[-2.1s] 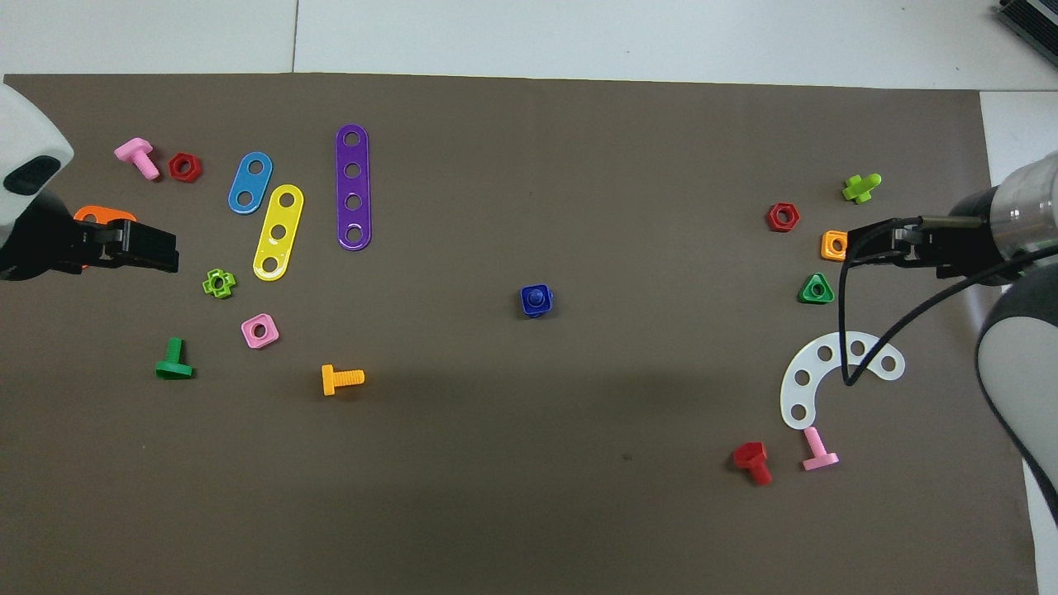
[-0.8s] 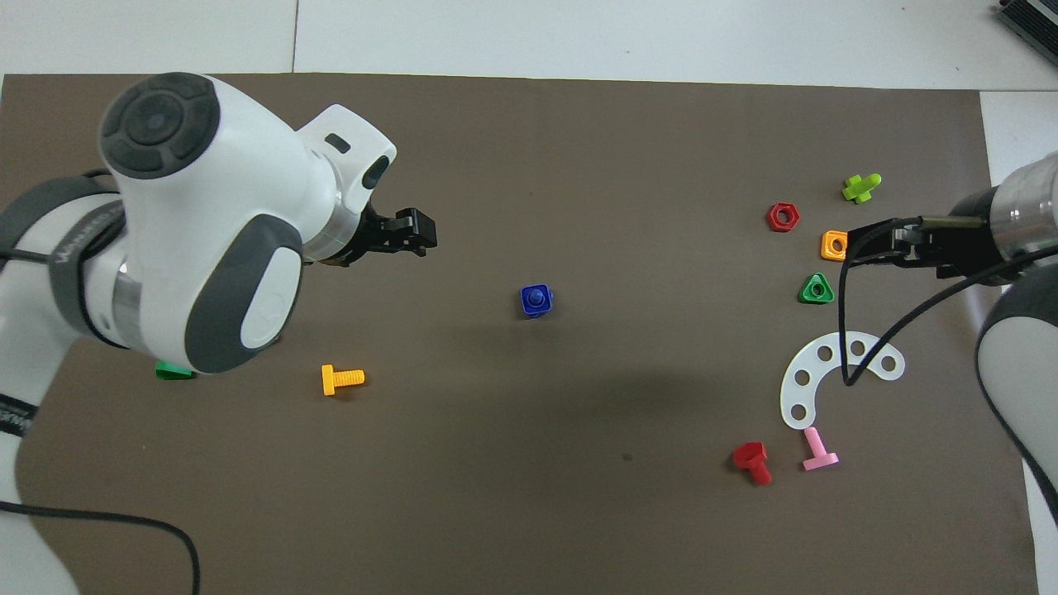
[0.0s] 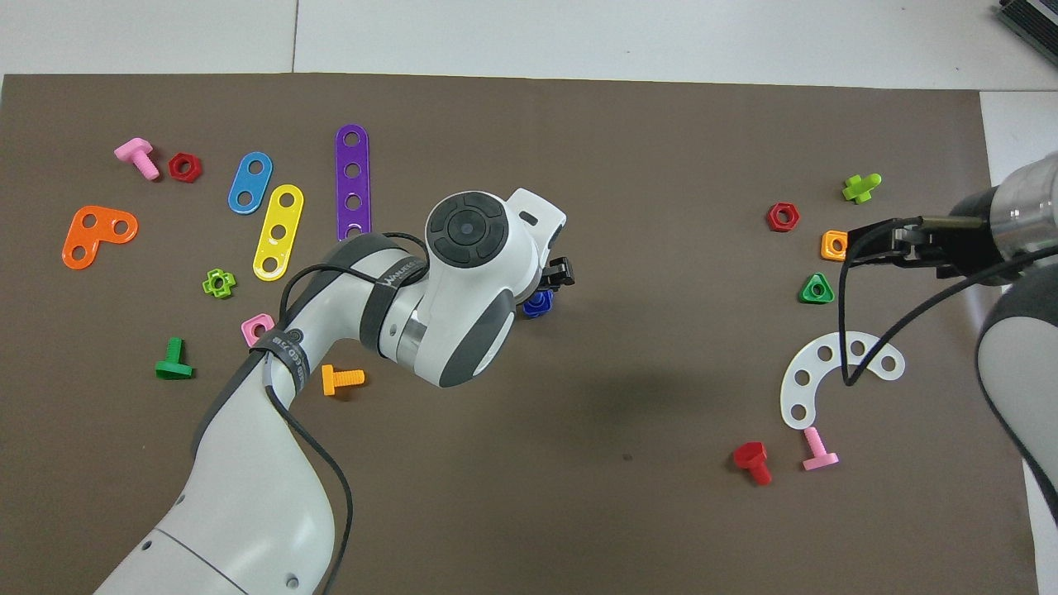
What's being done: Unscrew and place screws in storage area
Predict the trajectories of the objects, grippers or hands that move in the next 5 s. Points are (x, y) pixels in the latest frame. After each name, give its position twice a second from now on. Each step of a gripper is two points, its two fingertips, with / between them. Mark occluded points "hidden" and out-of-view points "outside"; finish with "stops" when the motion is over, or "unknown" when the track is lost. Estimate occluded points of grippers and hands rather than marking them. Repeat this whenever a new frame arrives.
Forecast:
blue square nut: (536, 301) (536, 301) hidden hidden hidden hidden (436, 228) (364, 233) (339, 265) (342, 294) (342, 294)
robot's left gripper: (550, 281)/(495, 294) (559, 298)/(509, 310) (552, 296)/(512, 306) (548, 296)/(517, 303) (549, 295)/(521, 302) (543, 274)/(514, 282) (446, 213)/(416, 224) (347, 237)/(317, 240) (353, 288)/(325, 286) (357, 285)/(302, 278) (252, 279)/(190, 277)
robot's right gripper: (938, 267)/(851, 257) (938, 267)/(851, 257) (938, 267)/(851, 257) (938, 267)/(851, 257) (938, 267)/(851, 257) (938, 267)/(851, 257) (938, 267)/(851, 257) (937, 267)/(851, 258) (921, 271)/(835, 264) (785, 262)/(707, 257) (629, 258)/(561, 252)

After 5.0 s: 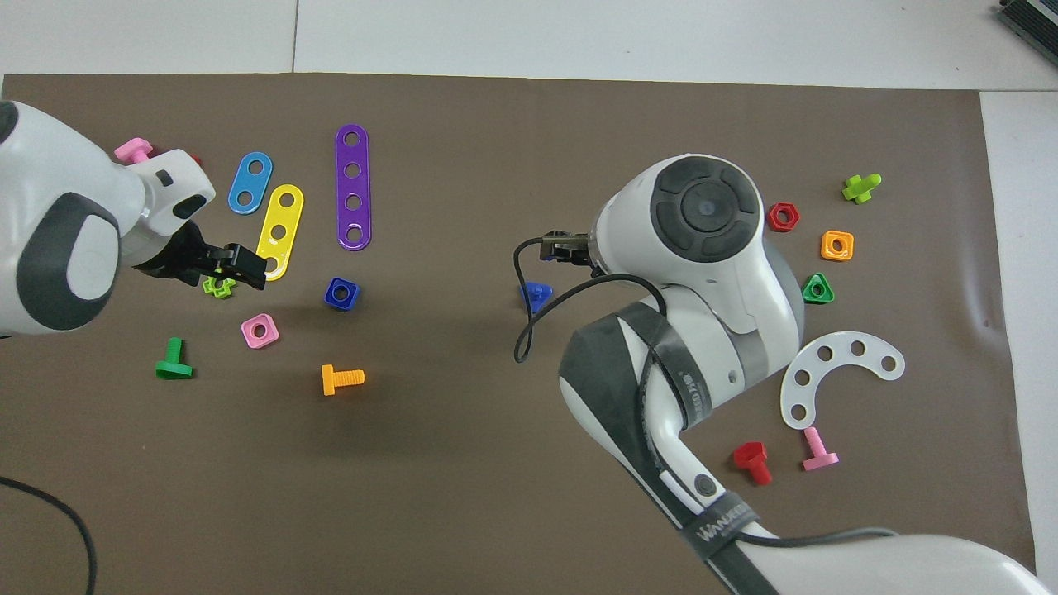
blue screw: (534, 297) (534, 297) (534, 297) hidden hidden hidden (723, 303) (768, 305) stops
robot's left gripper: (260, 279)/(198, 276) (175, 279)/(101, 274) (134, 271)/(46, 265) (131, 262)/(41, 257) (136, 260)/(48, 254) (135, 260)/(46, 254) (135, 260)/(47, 254) (136, 260)/(48, 255) stops
robot's right gripper: (635, 259)/(566, 253) (582, 252)/(519, 249) (564, 271)/(507, 271) (553, 288)/(513, 289) (535, 291)/(523, 291) (600, 287)/(587, 286) (751, 299)/(738, 299) (771, 297)/(759, 297) (797, 293)/(765, 293) (873, 250)/(807, 248) (989, 243)/(903, 238)

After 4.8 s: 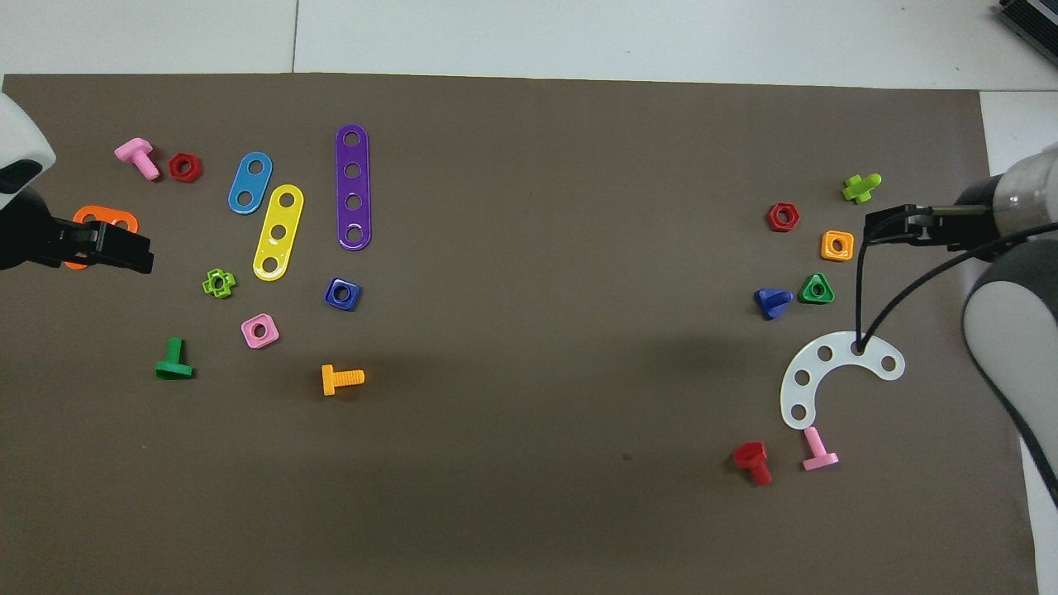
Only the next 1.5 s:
robot's right gripper: (951, 240)/(871, 236) (1010, 244)/(919, 239) (1002, 259)/(911, 255) (1001, 261)/(910, 257)

